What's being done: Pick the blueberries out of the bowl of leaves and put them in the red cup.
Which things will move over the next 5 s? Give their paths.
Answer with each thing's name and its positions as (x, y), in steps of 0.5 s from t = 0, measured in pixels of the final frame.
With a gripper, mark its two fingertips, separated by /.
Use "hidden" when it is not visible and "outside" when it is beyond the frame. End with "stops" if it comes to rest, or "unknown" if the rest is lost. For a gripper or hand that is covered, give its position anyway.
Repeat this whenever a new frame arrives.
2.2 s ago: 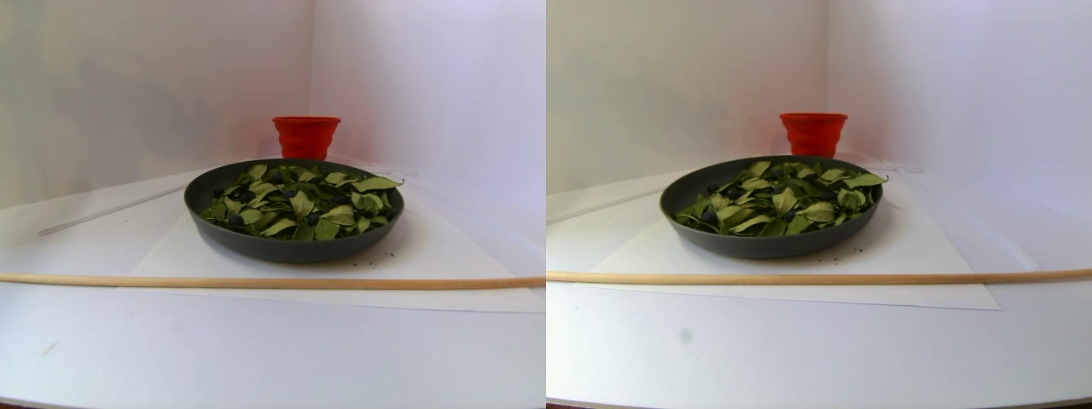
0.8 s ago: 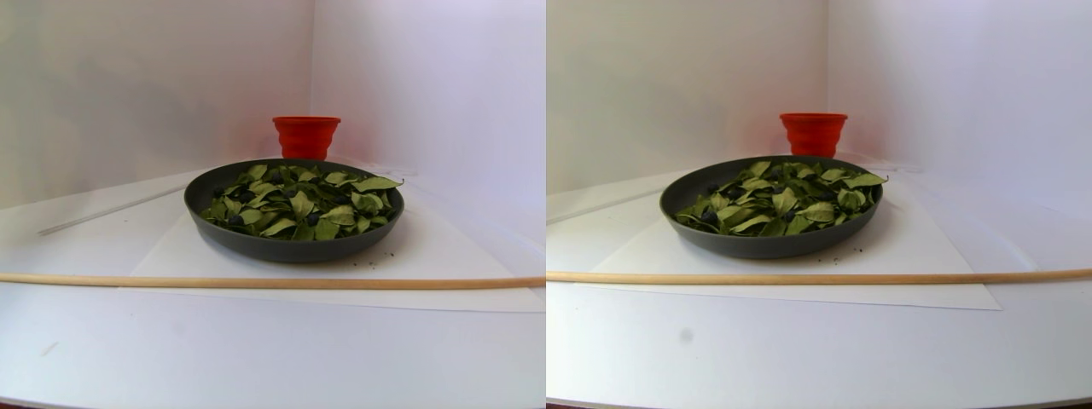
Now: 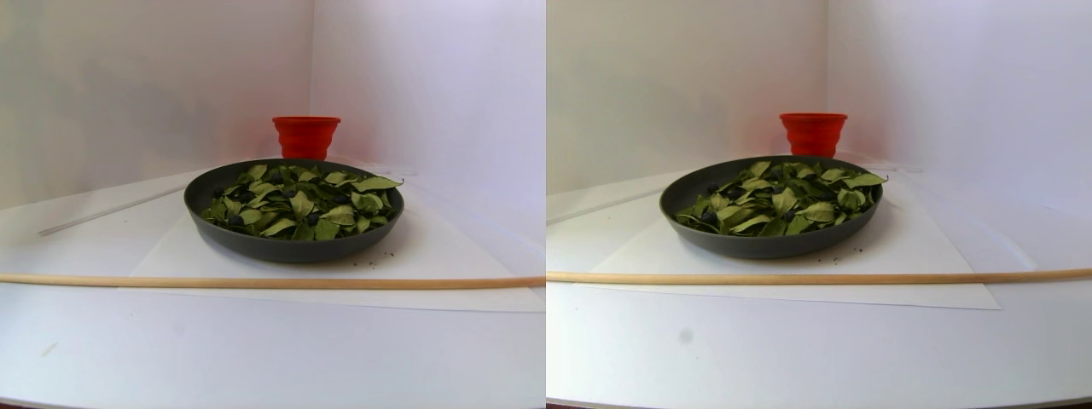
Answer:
black gripper with pink fingertips: outside outside outside outside outside outside (208, 15)/(247, 15) (200, 35)/(239, 37) (191, 60)/(229, 63) (196, 84)/(232, 87) (203, 106)/(239, 109)

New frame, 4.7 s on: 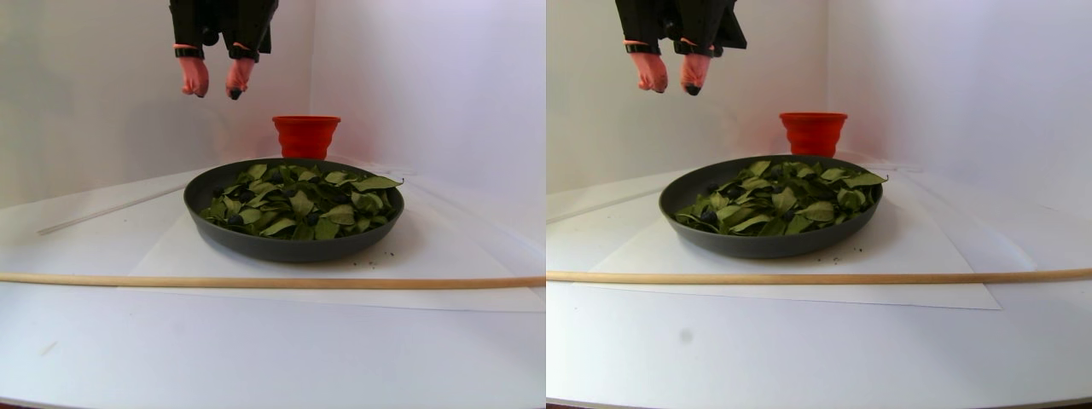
black gripper with pink fingertips: (198, 94)/(234, 97) (206, 114)/(242, 116) (215, 133)/(250, 133) (216, 153)/(251, 153) (214, 172)/(249, 170) (217, 189)/(253, 187) (218, 202)/(254, 202) (217, 210)/(253, 209) (218, 213)/(253, 212) (218, 216)/(253, 218) (220, 220)/(253, 222)

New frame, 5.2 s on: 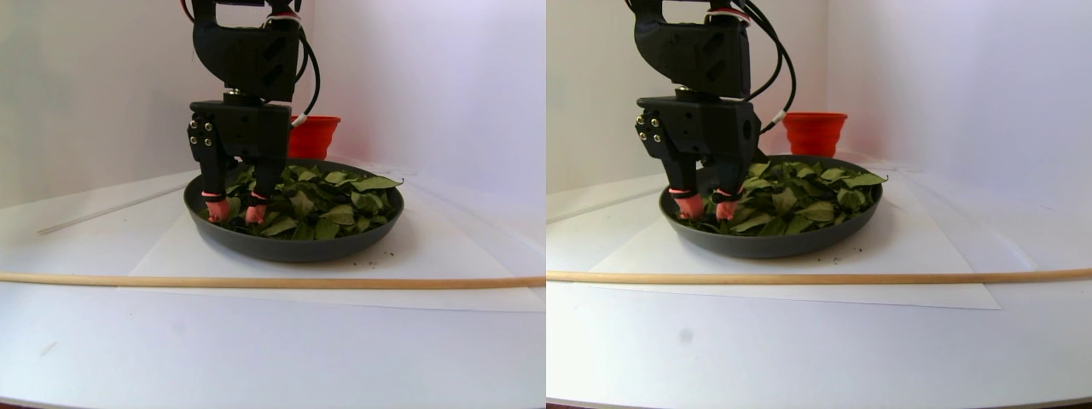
dark blueberry: (237, 223) (238, 226) (241, 224) (242, 210) (247, 187) (259, 163) (274, 144) (289, 124) (294, 115) (297, 108) (300, 105)
black gripper with pink fingertips: (220, 222)/(253, 223) (223, 226)/(252, 229) (227, 224)/(254, 227) (229, 211)/(256, 212) (233, 189)/(261, 189) (245, 165)/(272, 165) (261, 146)/(286, 145) (277, 127)/(299, 126) (284, 119)/(304, 117) (286, 113)/(307, 110) (289, 110)/(310, 107)

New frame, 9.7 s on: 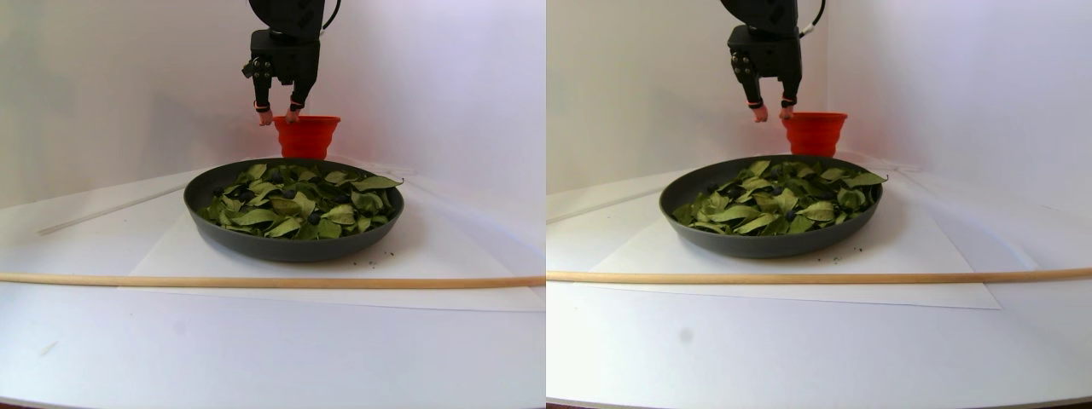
black gripper with pink fingertips: (266, 124)/(292, 121) (261, 121)/(288, 118) (265, 132)/(292, 130) (270, 143)/(295, 141) (268, 152)/(294, 150) (266, 160)/(293, 158) (264, 169)/(292, 167) (264, 175)/(292, 173) (264, 179)/(293, 178) stops

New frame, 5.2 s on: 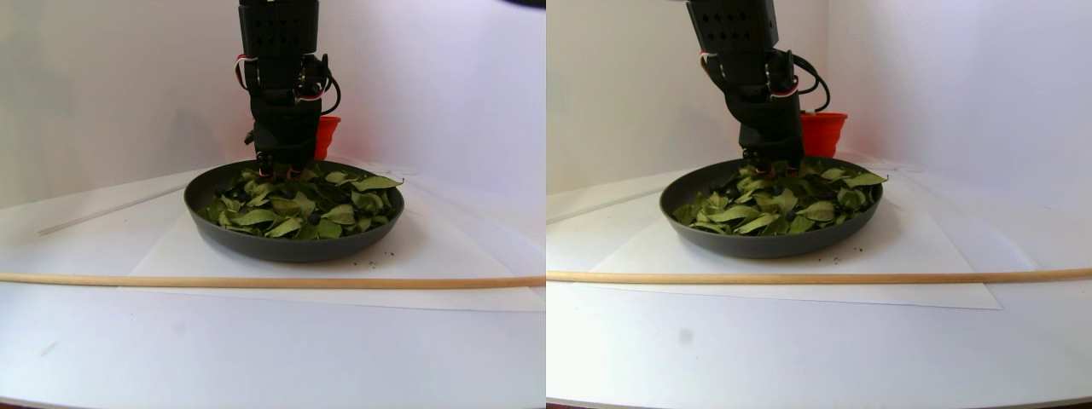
dark blueberry: hidden hidden (278, 170) (276, 163) (275, 152) (278, 139) (282, 125) (288, 110) (293, 94) (300, 88) (304, 92)
black gripper with pink fingertips: (266, 184)/(293, 182) (269, 183)/(292, 181) (267, 174)/(290, 172) (265, 165)/(287, 163) (265, 156)/(286, 152) (268, 143)/(289, 139) (272, 129)/(294, 125) (278, 114)/(299, 110) (283, 99)/(304, 94) (289, 92)/(310, 88) (293, 95)/(314, 92)

